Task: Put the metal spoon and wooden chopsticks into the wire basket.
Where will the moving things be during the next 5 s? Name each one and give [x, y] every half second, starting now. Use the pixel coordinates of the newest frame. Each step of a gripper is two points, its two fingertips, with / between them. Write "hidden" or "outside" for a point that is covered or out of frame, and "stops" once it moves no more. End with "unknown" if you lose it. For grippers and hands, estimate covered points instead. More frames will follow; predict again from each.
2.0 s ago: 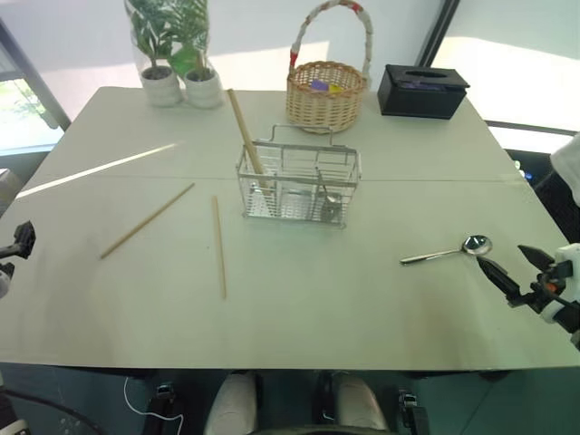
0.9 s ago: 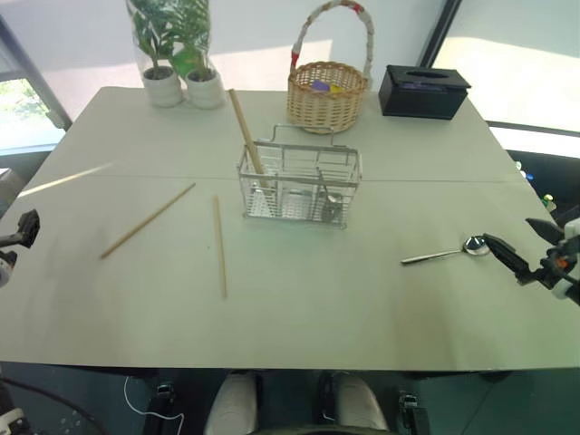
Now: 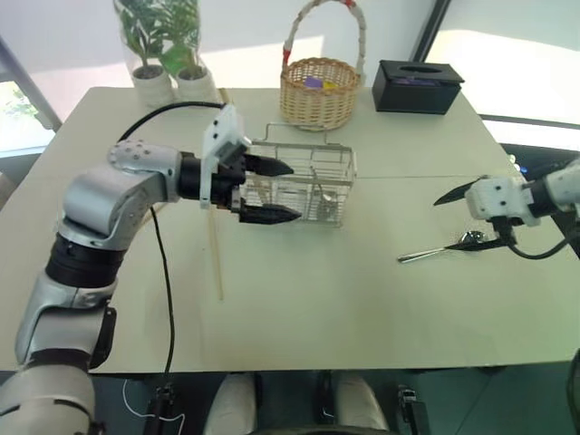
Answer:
metal spoon: [449, 252] [442, 246] [436, 242] [436, 242] [434, 244] [426, 198] [366, 129] [328, 115] [317, 158] [313, 175] [321, 177]
wooden chopstick: [147, 221] hidden hidden hidden hidden [140, 223] [141, 222] [140, 222] [136, 225] [134, 226] [143, 221]
left gripper: [302, 215]/[294, 171] [321, 224]/[317, 180] [302, 241]/[301, 201] [297, 249]/[294, 218] [300, 240]/[296, 209] [281, 196]/[271, 164] [274, 182]/[263, 149] [264, 173]/[249, 140] [250, 165]/[234, 132] [168, 154]/[137, 133] [146, 216]/[122, 196]
right gripper: [444, 247]/[433, 205] [441, 264]/[426, 227] [429, 258]/[418, 223] [423, 253]/[418, 235] [420, 246]/[420, 241] [411, 199]/[411, 194] [356, 129]/[359, 124] [333, 91]/[344, 79] [348, 75]/[377, 47] [369, 187]/[381, 136] [359, 256]/[367, 208]

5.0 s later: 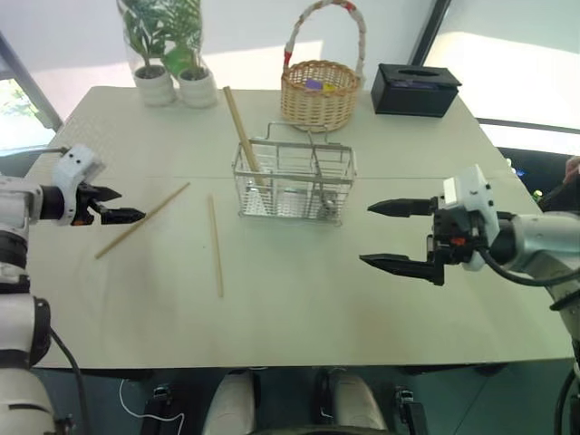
wooden chopstick: [143, 221] [143, 221] [146, 220] [138, 147] [156, 46] [246, 66] [263, 118] [258, 132] stops
left gripper: [146, 216]/[122, 196] [160, 236]/[138, 217] [153, 225]/[145, 218] [140, 156]/[138, 153] [158, 38]/[154, 34] [251, 78]/[249, 74] [275, 113]/[255, 110] [260, 56]/[220, 53] [237, 120]/[196, 116] [214, 183]/[172, 178] [226, 210]/[190, 205]
right gripper: [359, 256]/[367, 208] [364, 252]/[381, 208] [369, 250]/[384, 206] [369, 249]/[385, 206] [367, 245]/[385, 204] [368, 239]/[390, 201] [372, 228]/[397, 192] [366, 226]/[390, 191] [362, 228]/[384, 193] [357, 230]/[378, 194] [356, 243]/[376, 205]

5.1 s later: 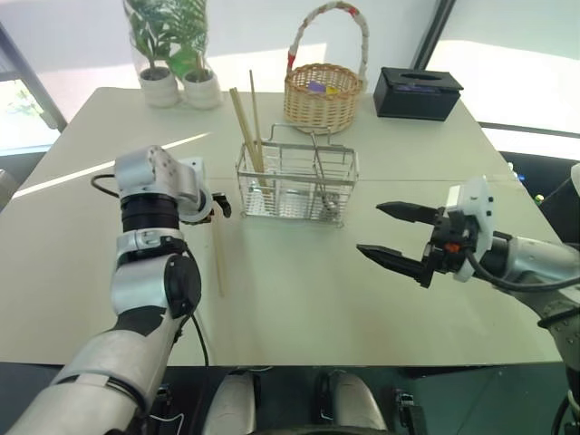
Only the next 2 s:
wooden chopstick: [217, 246] [208, 247] [162, 148] [202, 18] [266, 65]
left gripper: [228, 215]/[194, 210] [208, 216]/[202, 215] [154, 125]/[148, 125] [188, 10]/[183, 9] [271, 49]/[268, 44]
right gripper: [356, 246]/[375, 207] [355, 244]/[376, 206] [355, 239]/[376, 201] [355, 233]/[377, 197] [359, 225]/[383, 189]

